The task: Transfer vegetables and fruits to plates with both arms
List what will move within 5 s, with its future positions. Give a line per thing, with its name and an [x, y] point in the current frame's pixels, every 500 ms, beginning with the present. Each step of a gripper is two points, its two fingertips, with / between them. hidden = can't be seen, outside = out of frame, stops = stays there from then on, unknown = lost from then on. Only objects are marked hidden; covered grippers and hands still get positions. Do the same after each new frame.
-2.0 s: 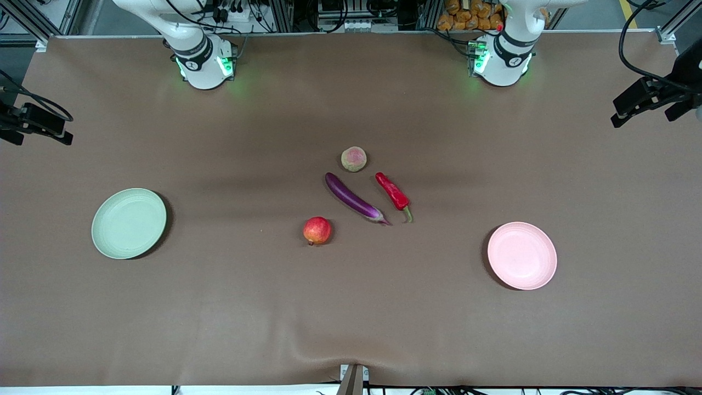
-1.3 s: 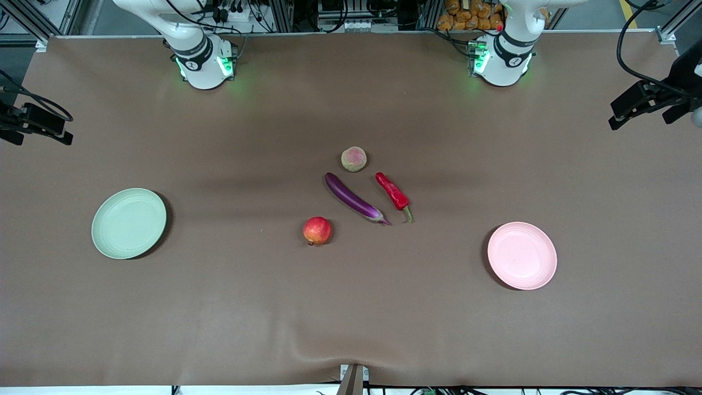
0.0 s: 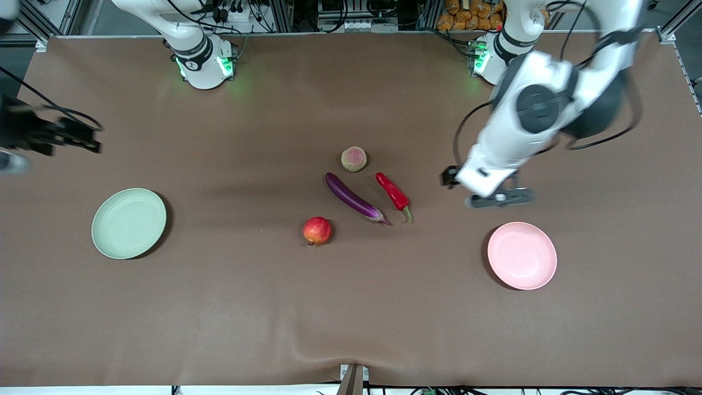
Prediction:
red chili pepper: [394, 194] [394, 194] [414, 204] [436, 215] [523, 243] [527, 255] hidden hidden hidden [537, 258] [537, 258]
red pomegranate: [317, 230] [317, 230] [317, 230] [317, 230] [317, 230] [314, 230] [242, 236] [187, 234] [140, 229] [105, 226] [117, 234]
robot's left gripper: [452, 185]/[488, 181] [379, 187]/[404, 173] [383, 200]/[399, 188] [422, 217]/[431, 212] [520, 247]/[530, 242] [523, 262]/[533, 257] [516, 268]/[538, 259] [423, 243]/[447, 226] [357, 212]/[377, 192] [346, 211]/[362, 191] [349, 210]/[357, 202]
robot's right gripper: [52, 151]/[96, 148] [146, 189]/[179, 191] [219, 213]/[246, 223] [279, 218]/[304, 229] [299, 222]/[324, 232] [306, 225]/[326, 233] [241, 232]/[261, 241] [141, 228]/[161, 237] [84, 222]/[105, 229] [97, 223]/[117, 228] [121, 225]/[144, 228]

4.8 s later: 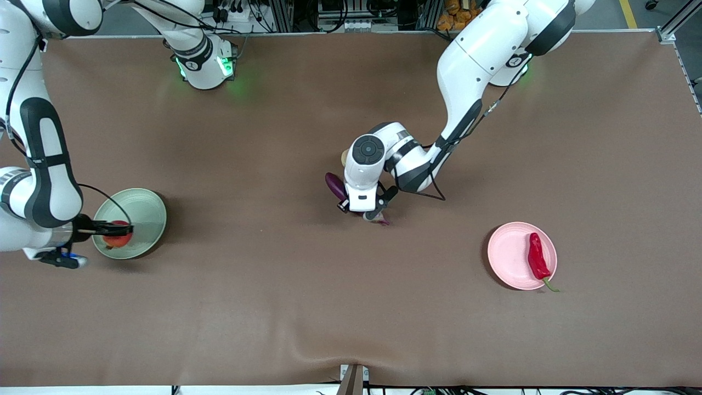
red pomegranate: [117, 234] hidden hidden [131, 242] stops
purple eggplant: [354, 199] [370, 224] [440, 243] [513, 261] [524, 264] [519, 264] stops
pale pink peach: [353, 159] [353, 159] hidden hidden hidden hidden hidden [205, 223] [172, 222] [133, 222] [113, 223]
robot's left gripper: [347, 208]/[358, 197] [364, 234]/[373, 226] [461, 273]/[472, 268] [529, 274]/[541, 273] [515, 268]/[525, 267] [516, 275]/[542, 271] [571, 265]/[609, 260] [608, 190]/[656, 184] [602, 154]/[650, 148] [596, 139]/[645, 133] [610, 129]/[658, 122]
robot's right gripper: [104, 224]/[129, 229] [173, 217]/[197, 219] [266, 193]/[293, 193] [341, 155]/[368, 154] [343, 158]/[370, 156] [340, 162]/[365, 161] [322, 177]/[345, 179] [210, 224]/[235, 226] [102, 236]/[128, 236] [87, 224]/[110, 220] [94, 224]/[122, 218]

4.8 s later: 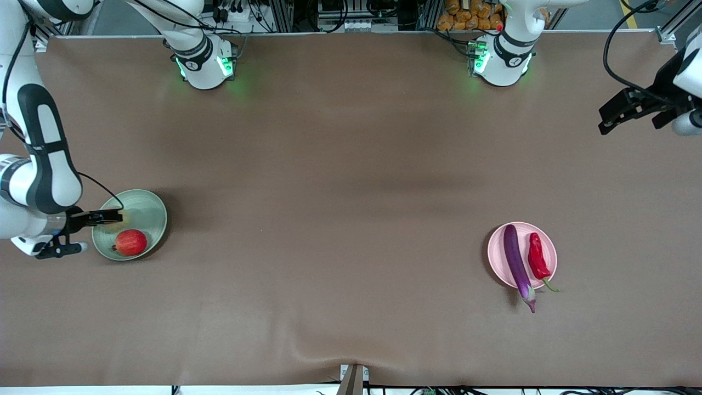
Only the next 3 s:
robot's left gripper: [603, 131]/[652, 125] [613, 129]/[661, 121] [612, 128]/[660, 121] [611, 125]/[660, 118] [611, 122]/[660, 115] [609, 121]/[658, 114] [607, 115]/[658, 108]
robot's right gripper: [95, 222]/[119, 218] [70, 221]/[101, 215] [58, 185]/[97, 185] [38, 138]/[79, 139] [42, 129]/[84, 130] [26, 125]/[71, 126] [35, 127]/[79, 127]

